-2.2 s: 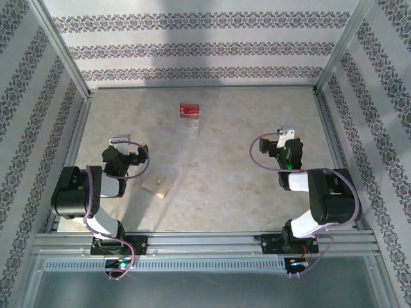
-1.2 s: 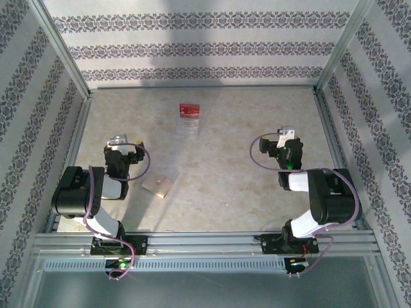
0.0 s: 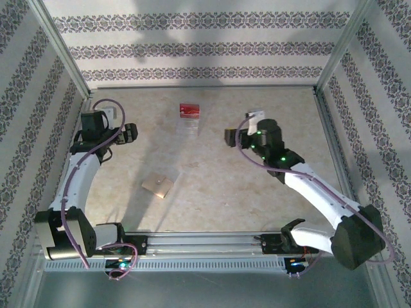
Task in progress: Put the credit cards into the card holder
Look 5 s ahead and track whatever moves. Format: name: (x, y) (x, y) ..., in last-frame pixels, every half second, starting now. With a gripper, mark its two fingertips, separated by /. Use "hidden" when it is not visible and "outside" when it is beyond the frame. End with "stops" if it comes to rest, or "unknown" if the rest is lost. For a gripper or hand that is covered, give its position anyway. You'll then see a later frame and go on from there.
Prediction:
beige card holder wallet: (158, 185) (158, 185) (158, 185) (158, 186) (156, 186) (175, 155) (175, 120) (169, 119) (163, 119) (160, 123) (160, 133)
robot's left gripper: (111, 132)/(133, 129) (106, 139)/(127, 133) (107, 141)/(127, 135) (107, 141)/(128, 135) (107, 141)/(128, 135) (117, 138)/(135, 133) (133, 123)/(138, 115) (147, 119)/(148, 115) (153, 118)/(153, 116) (154, 119)/(154, 119) (154, 132)/(155, 132)
robot's right gripper: (229, 129)/(251, 126) (168, 166)/(181, 161) (163, 180)/(172, 177) (166, 184)/(173, 182) (169, 183)/(169, 183) (180, 153)/(181, 153) (187, 124)/(187, 124) (178, 119)/(178, 119) (173, 123)/(173, 123) (178, 134)/(180, 135) (171, 129)/(180, 126)

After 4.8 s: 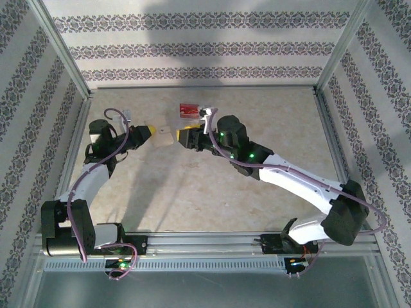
beige card holder wallet: (159, 132) (160, 134) (160, 134) (162, 134) (165, 136) (170, 139) (194, 167) stops
robot's left gripper: (154, 130)/(154, 130) (155, 133)/(156, 132) (156, 133)/(157, 133) (156, 132)/(157, 131) (160, 134)/(161, 134) (165, 138)/(165, 137) (190, 163)/(191, 163) (182, 167)/(193, 164) (173, 155)/(189, 162) (178, 162)/(190, 179) (182, 171)/(190, 187)
robot's right gripper: (178, 132)/(186, 130) (164, 136)/(173, 133) (158, 134)/(166, 131) (164, 136)/(170, 133) (192, 133)/(193, 133) (185, 137)/(194, 135) (204, 153)/(216, 152) (200, 164)/(206, 164) (198, 166)/(199, 166) (207, 166)/(207, 166) (210, 169)/(210, 169)

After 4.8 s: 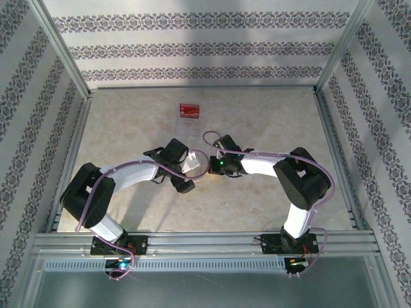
robot's left gripper: (181, 168)/(190, 186) (183, 173)/(187, 182) (184, 175)/(184, 175) (184, 175)/(184, 175) (183, 173)/(184, 176) (164, 152)/(173, 160) (165, 154)/(171, 160) (170, 160)/(174, 163) (170, 167)/(173, 171) (173, 160)/(177, 165) (188, 165)/(195, 170)
robot's right gripper: (210, 169)/(210, 169) (210, 169)/(210, 169) (210, 169)/(211, 169) (204, 163)/(207, 164) (195, 164)/(195, 164) (180, 159)/(180, 159) (176, 163)/(176, 163) (177, 161)/(177, 161) (194, 160)/(194, 160) (207, 168)/(208, 168) (207, 167)/(207, 167)

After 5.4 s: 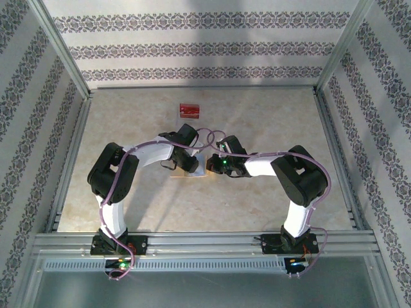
robot's left gripper: (188, 166)/(193, 169) (188, 168)/(192, 171) (188, 169)/(192, 171) (186, 169)/(190, 172) (182, 168)/(187, 171) (184, 171)/(188, 172) (185, 171)/(188, 172) (185, 171)/(188, 172) (184, 170)/(189, 172) (171, 150)/(180, 153) (161, 152)/(166, 153)
robot's right gripper: (207, 167)/(207, 167) (205, 167)/(206, 167) (203, 165)/(203, 166) (198, 168)/(198, 168) (195, 167)/(196, 167) (200, 167)/(200, 167) (198, 159)/(198, 159) (200, 167)/(200, 167) (196, 169)/(196, 169) (187, 166)/(187, 166) (174, 172)/(175, 172)

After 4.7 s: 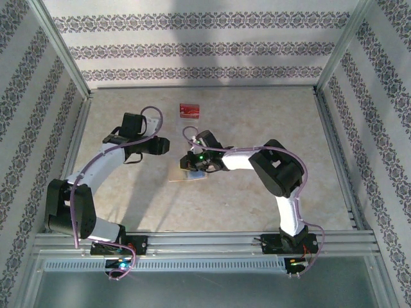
clear acrylic stand with red cards: (189, 121) (189, 121) (189, 121) (189, 121) (189, 121) (190, 121) (214, 126) (243, 145) (243, 152) stops
red credit card: (189, 110) (189, 110) (189, 110) (189, 110) (189, 110) (190, 110) (215, 116) (247, 134) (250, 143) (251, 148) (251, 148)
robot's left gripper: (160, 145)/(169, 146) (164, 160)/(167, 160) (158, 152)/(168, 153) (138, 144)/(154, 145) (133, 143)/(148, 143) (133, 143)/(148, 143) (133, 142)/(148, 142) (134, 143)/(148, 143) (135, 143)/(149, 143) (138, 136)/(156, 137) (186, 127)/(202, 137)
robot's right gripper: (180, 167)/(180, 167) (176, 171)/(176, 171) (197, 121)/(203, 124) (197, 114)/(204, 115) (197, 117)/(202, 118) (201, 118)/(202, 118) (225, 123)/(225, 123) (256, 145)/(256, 145) (260, 163)/(260, 163) (248, 160)/(252, 165) (256, 142)/(266, 150)

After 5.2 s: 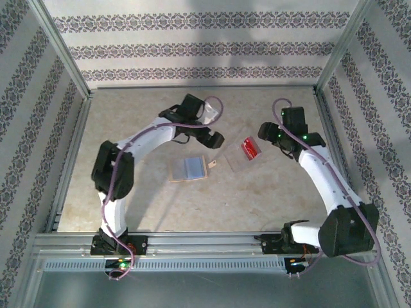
red credit card: (251, 148) (251, 148) (251, 148) (251, 148) (252, 148) (252, 147) (253, 146) (253, 146) (254, 146) (255, 142) (260, 134)
robot's left gripper: (206, 131)/(221, 143) (218, 146)/(233, 156) (221, 147)/(234, 156) (221, 147)/(234, 157) (221, 147)/(234, 157) (221, 147)/(234, 157) (221, 147)/(234, 157) (221, 147)/(234, 157) (221, 147)/(234, 157) (221, 147)/(234, 157) (213, 129)/(228, 140)
robot's right gripper: (263, 132)/(278, 138) (252, 140)/(265, 142) (250, 145)/(262, 146) (251, 147)/(263, 147) (253, 146)/(265, 146) (252, 147)/(264, 146) (252, 150)/(264, 148) (254, 148)/(264, 147) (256, 147)/(262, 146) (256, 145)/(256, 145) (258, 138)/(258, 138)

